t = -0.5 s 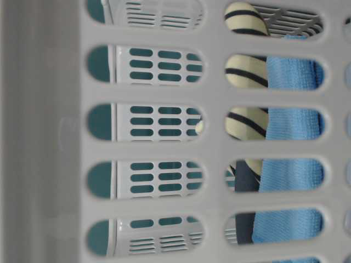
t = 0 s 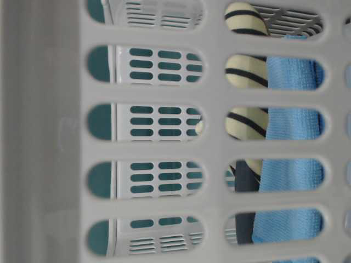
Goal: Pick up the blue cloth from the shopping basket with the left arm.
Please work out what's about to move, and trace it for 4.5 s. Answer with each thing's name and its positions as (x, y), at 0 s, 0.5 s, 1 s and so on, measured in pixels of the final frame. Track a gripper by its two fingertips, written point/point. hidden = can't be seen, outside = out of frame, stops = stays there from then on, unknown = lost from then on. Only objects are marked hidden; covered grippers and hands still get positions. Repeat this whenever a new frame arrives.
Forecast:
blue cloth: (292, 156) (292, 156) (292, 156) (292, 156) (291, 157) (291, 158) (79, 126) hidden hidden hidden
gripper: outside outside (174, 164)/(160, 138) (207, 165)/(193, 142) (262, 166)/(250, 150) (317, 168)/(306, 158) outside outside outside outside

